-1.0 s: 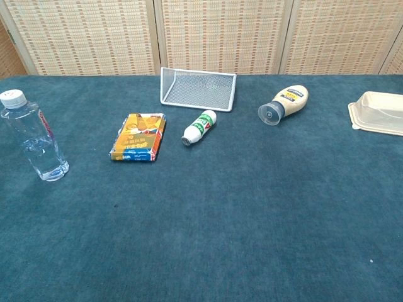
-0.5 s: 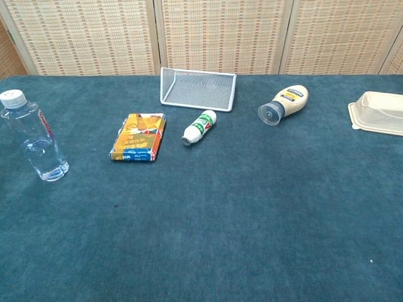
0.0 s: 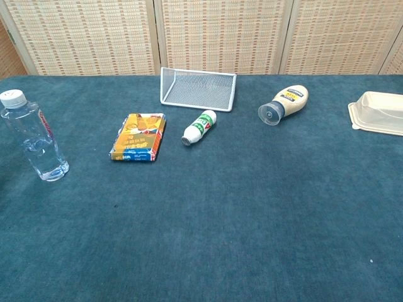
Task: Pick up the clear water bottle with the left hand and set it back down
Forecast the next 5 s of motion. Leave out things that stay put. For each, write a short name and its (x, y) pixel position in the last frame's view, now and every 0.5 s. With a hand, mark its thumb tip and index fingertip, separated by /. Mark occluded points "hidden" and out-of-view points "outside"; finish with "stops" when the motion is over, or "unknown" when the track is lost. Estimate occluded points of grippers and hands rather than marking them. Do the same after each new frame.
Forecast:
clear water bottle with white cap: (35, 137) (35, 137) (36, 136) (30, 117) (15, 66) (29, 57) (23, 62) (8, 84) (20, 75) (12, 50) (45, 108)
left robot hand: outside (24, 153)/(5, 109) (38, 140)/(31, 109) (38, 114)/(34, 88) (28, 78)/(18, 35) (23, 45)/(33, 26) (9, 45)/(20, 28) (20, 93)/(11, 55) (11, 57)/(21, 43) (5, 30)/(11, 15) (55, 106)/(55, 81)

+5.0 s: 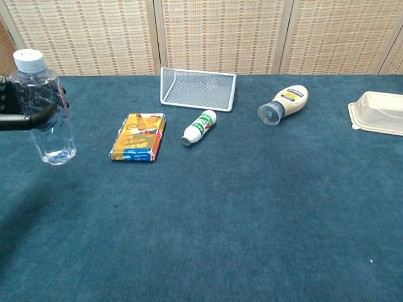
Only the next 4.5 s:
clear water bottle with white cap: (45, 108) (12, 35) (40, 116) (44, 127) (45, 139) (47, 141) (48, 141) (53, 138) (49, 144) (48, 145)
left robot hand: (55, 106)/(55, 81) (1, 10)/(8, 0) (51, 114)/(48, 89) (57, 130)/(47, 88) (61, 137)/(50, 95) (62, 141)/(55, 97) (61, 141)/(57, 97) (63, 137)/(58, 94) (62, 128)/(56, 89) (55, 108)/(53, 60)

